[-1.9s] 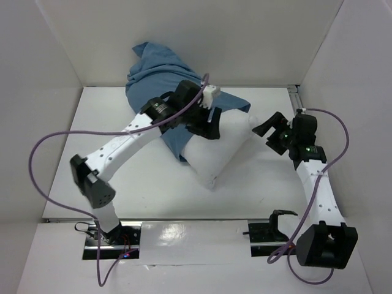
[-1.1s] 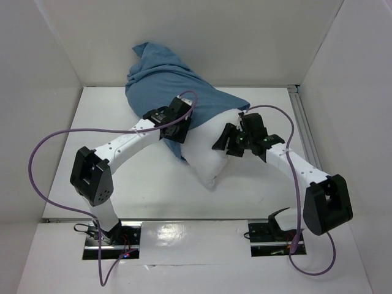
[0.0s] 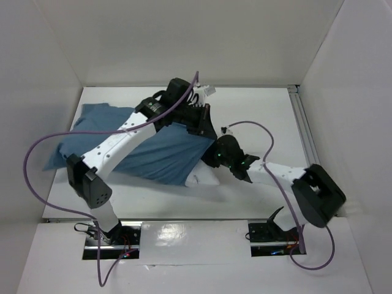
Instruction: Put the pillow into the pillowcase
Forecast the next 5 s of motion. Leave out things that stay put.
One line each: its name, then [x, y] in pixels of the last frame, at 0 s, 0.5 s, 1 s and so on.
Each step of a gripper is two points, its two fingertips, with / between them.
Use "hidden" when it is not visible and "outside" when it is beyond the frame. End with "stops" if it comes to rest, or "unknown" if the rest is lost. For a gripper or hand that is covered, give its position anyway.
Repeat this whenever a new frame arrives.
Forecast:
white pillow: [149, 148] [154, 146] [155, 151] [156, 151] [157, 149] [162, 140] [167, 132] [158, 125] [152, 123] stops
blue pillowcase: [131, 145] [142, 145] [147, 153] [149, 154] [152, 153] [159, 141] [165, 129] [156, 121] [150, 118] stops
robot's left gripper: [218, 137]/[218, 137] [237, 120]/[237, 120] [218, 134]/[228, 137] [149, 160]/[167, 161] [147, 162]/[155, 162] [165, 134]/[182, 137] [160, 196]/[178, 202] [146, 199]/[165, 198] [138, 203]/[156, 198] [137, 192]/[153, 186] [142, 179]/[156, 175]
robot's right gripper: [195, 156]/[196, 157] [205, 136]/[206, 138] [211, 139]/[212, 140] [219, 145]/[233, 151] [215, 164]/[215, 164] [205, 173]/[205, 173] [201, 165]/[201, 165] [179, 166]/[179, 166] [167, 161]/[167, 161] stops

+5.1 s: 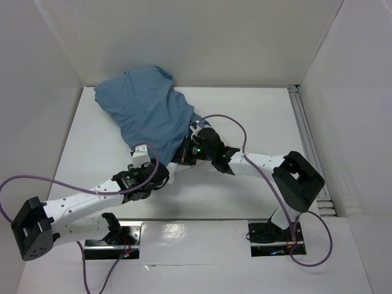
white pillow: [151, 123] [151, 123] [148, 129] [149, 133] [144, 132] [141, 132] [142, 133] [144, 133] [147, 132] [172, 107] [192, 84]
blue pillowcase: [149, 115] [149, 115] [141, 116] [140, 117] [139, 117] [138, 116] [137, 116] [139, 116] [141, 115] [170, 103] [194, 98]
robot's left gripper: [143, 178]/[155, 175] [144, 175]/[144, 175] [125, 171]/[125, 171] [119, 171]/[119, 171] [117, 165]/[117, 165] [102, 160]/[102, 160] [102, 158]/[102, 158] [103, 158]/[103, 158] [107, 153]/[107, 153] [115, 85]/[115, 85] [108, 44]/[108, 44]
robot's right gripper: [168, 160]/[168, 160] [167, 161]/[167, 161] [139, 190]/[151, 185] [201, 163]/[203, 163] [195, 168]/[195, 168] [197, 159]/[204, 158] [186, 156]/[194, 153] [180, 151]/[182, 150] [197, 144]/[197, 144] [223, 84]/[223, 84] [255, 24]/[255, 24]

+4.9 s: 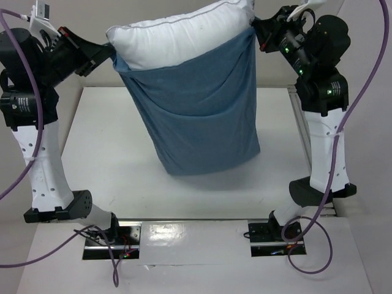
white pillow: [194, 88] [186, 72] [179, 74] [184, 88] [185, 79] [184, 64] [185, 78] [187, 73] [180, 78] [190, 63] [187, 63]
blue pillowcase: [196, 101] [185, 87] [179, 90] [184, 105] [185, 95] [182, 78] [182, 89] [187, 84] [179, 88] [188, 73] [186, 72]
robot's left gripper: [112, 48]/[112, 48] [96, 21]/[96, 21] [85, 14]/[85, 14] [100, 23]/[100, 23] [99, 21]/[99, 21] [72, 13]/[72, 13] [97, 24]/[97, 24] [92, 36]/[92, 36] [91, 19]/[91, 19] [97, 40]/[97, 40] [73, 19]/[73, 19]
robot's right gripper: [255, 21]/[255, 21] [275, 28]/[275, 28] [255, 31]/[255, 31] [262, 29]/[262, 29] [263, 30]/[263, 30] [264, 17]/[264, 17] [259, 39]/[259, 39] [290, 27]/[290, 27] [266, 19]/[266, 19] [271, 39]/[271, 39] [294, 13]/[294, 13]

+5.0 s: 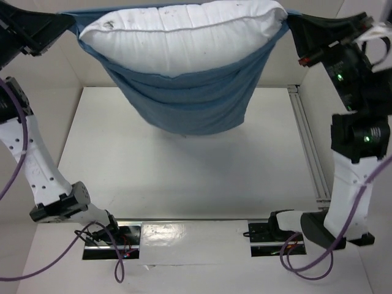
white pillow: [187, 63] [179, 96] [183, 88] [186, 88] [190, 101] [189, 91] [184, 91] [178, 91] [159, 86] [229, 157] [233, 162]
blue pillowcase: [186, 72] [178, 105] [182, 91] [183, 83] [187, 93] [186, 82] [181, 79] [174, 75] [159, 81] [236, 161] [241, 166]
robot's left gripper: [71, 16]/[71, 16] [89, 38]/[89, 38] [89, 25]/[89, 25] [78, 17]/[78, 17] [76, 20]/[76, 20] [81, 21]/[81, 21] [88, 24]/[88, 24] [62, 7]/[62, 7] [69, 39]/[73, 48] [88, 54]/[88, 65] [148, 93]/[150, 91]
robot's right gripper: [291, 10]/[291, 10] [259, 34]/[259, 34] [276, 19]/[276, 19] [283, 14]/[283, 14] [292, 7]/[292, 7] [293, 9]/[293, 9] [287, 16]/[287, 16] outside [264, 6]/[264, 6] [270, 84]/[282, 95] [246, 133]/[265, 138]

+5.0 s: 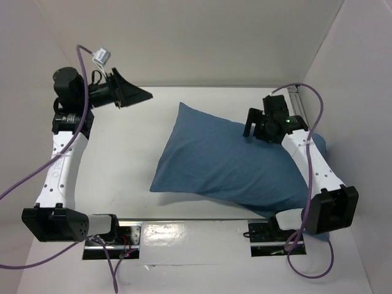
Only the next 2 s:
white pillow: [233, 162] [193, 164] [183, 156] [187, 155] [186, 143]
blue pillowcase: [241, 166] [197, 164] [186, 159] [192, 156] [192, 146]
robot's left gripper: [149, 96]/[152, 94] [144, 108]/[150, 103] [146, 140]/[161, 135] [148, 154]/[164, 150] [151, 123]/[168, 120]
robot's right gripper: [245, 135]/[264, 140] [199, 136]/[199, 136] [192, 113]/[211, 115] [234, 147]/[252, 153] [234, 130]/[253, 135]

